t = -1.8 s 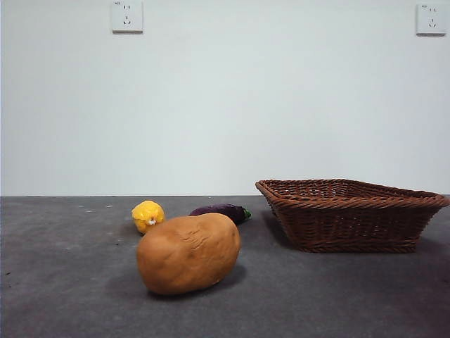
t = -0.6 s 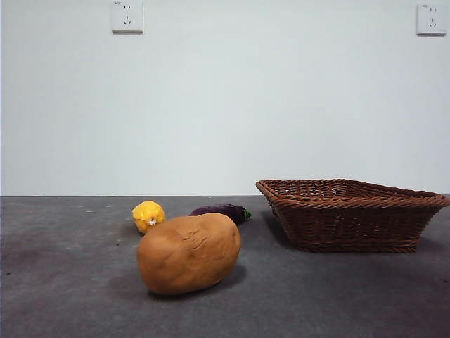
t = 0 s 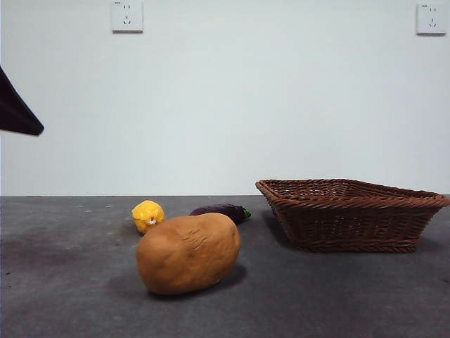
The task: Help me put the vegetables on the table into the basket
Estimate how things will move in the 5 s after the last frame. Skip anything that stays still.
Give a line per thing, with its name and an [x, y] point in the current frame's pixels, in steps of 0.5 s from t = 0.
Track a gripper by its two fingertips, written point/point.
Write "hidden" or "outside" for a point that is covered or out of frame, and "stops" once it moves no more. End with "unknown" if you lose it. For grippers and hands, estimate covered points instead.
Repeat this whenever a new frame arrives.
brown wicker basket: [352, 215] [352, 215] [352, 215] [352, 215] [351, 213] [362, 157] [371, 105] [373, 84] [374, 86] [373, 82] [362, 92]
yellow corn cob: [148, 217] [148, 217] [148, 217] [148, 217] [148, 217] [148, 217] [148, 217] [144, 217] [162, 169] [218, 43] [271, 57]
left gripper: [38, 134]/[43, 128] [30, 171]/[36, 166] [41, 174]/[48, 168] [36, 179]/[43, 172] [54, 164]/[64, 157] [65, 168]/[112, 158] [89, 196]/[149, 189] [120, 218]/[162, 215] [147, 168]/[177, 166] [201, 48]/[238, 40] [252, 64]/[294, 54]
right gripper: outside outside [372, 125]/[440, 151] [367, 178]/[416, 187] [376, 193]/[397, 195] [396, 134]/[406, 132] [415, 77]/[425, 75] [423, 53]/[434, 51] [425, 54]/[436, 52] [419, 51]/[430, 50] [402, 63]/[413, 61]

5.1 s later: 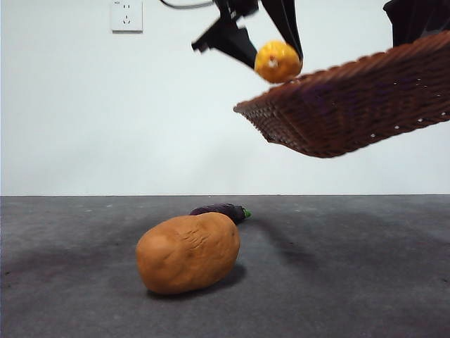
brown wicker basket: [360, 93] [363, 97] [366, 100] [366, 102] [370, 108] [369, 108] [363, 109] [352, 110] [317, 103] [298, 99] [352, 115]
yellow corn cob: [278, 62] hidden hidden hidden [310, 123] [303, 120] [298, 122] [296, 124] hidden hidden [283, 132]
brown potato: [188, 254] [188, 254] [188, 254] [188, 254] [188, 254] [189, 254] [193, 257] [183, 198] [243, 82] [293, 70] [331, 112]
left gripper: [258, 69]/[301, 59] [248, 81]/[303, 49] [187, 43]/[246, 17] [122, 112]/[177, 93] [133, 191]/[184, 173] [164, 221]/[215, 223] [177, 233]/[221, 245] [166, 175]/[208, 178] [212, 76]/[268, 49] [257, 73]/[318, 43] [180, 59]/[243, 31]
right gripper: [399, 65]/[411, 63] [400, 68]/[412, 66] [402, 71]/[413, 69] [402, 73]/[413, 70] [404, 76]/[415, 73] [401, 76]/[412, 73] [394, 78]/[406, 75] [383, 79]/[395, 76] [343, 71]/[355, 69] [326, 68]/[337, 65] [379, 83]/[390, 80]

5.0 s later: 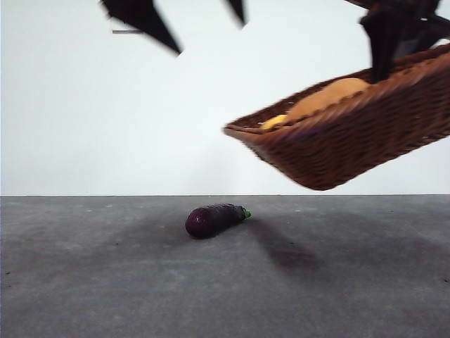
brown wicker basket: [350, 115] [385, 115] [384, 114] [384, 114] [366, 110] [316, 92] [317, 104] [334, 163] [345, 211] [345, 215] [345, 215]
yellow corn cob: [283, 132] hidden hidden hidden hidden hidden hidden [289, 198] [290, 201] stops
brown potato: [329, 113] [373, 106] [372, 105] [372, 105] [355, 101] [295, 82] [291, 95] [307, 153] [322, 202] [323, 207] [323, 207]
purple eggplant: [217, 220] [217, 220] [216, 218] [201, 174] [210, 51] [258, 43] hidden hidden hidden hidden hidden
left gripper: [180, 53]/[243, 25] [175, 194]/[228, 184] [184, 221]/[228, 215] [175, 172]/[203, 172] [176, 48]/[206, 45] [219, 42]/[258, 33] [188, 40]/[238, 10] outside outside outside outside
right gripper: [377, 83]/[388, 80] [425, 87]/[436, 84] [425, 86]/[435, 83] [424, 86]/[435, 83] [404, 81]/[415, 78] [347, 64]/[359, 61] [344, 77]/[355, 74] [359, 137]/[369, 136] [372, 190]/[383, 189] [373, 137]/[406, 148] outside

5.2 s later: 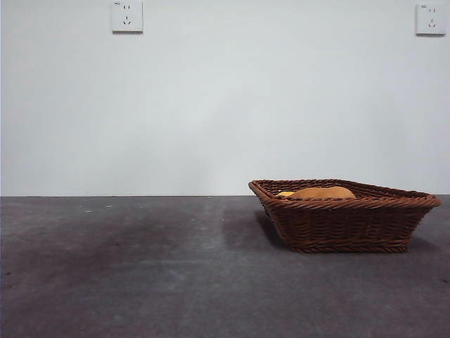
right gripper: outside outside outside outside outside [437, 20]/[449, 27] [430, 16]/[449, 22] [423, 10]/[449, 15] outside outside outside

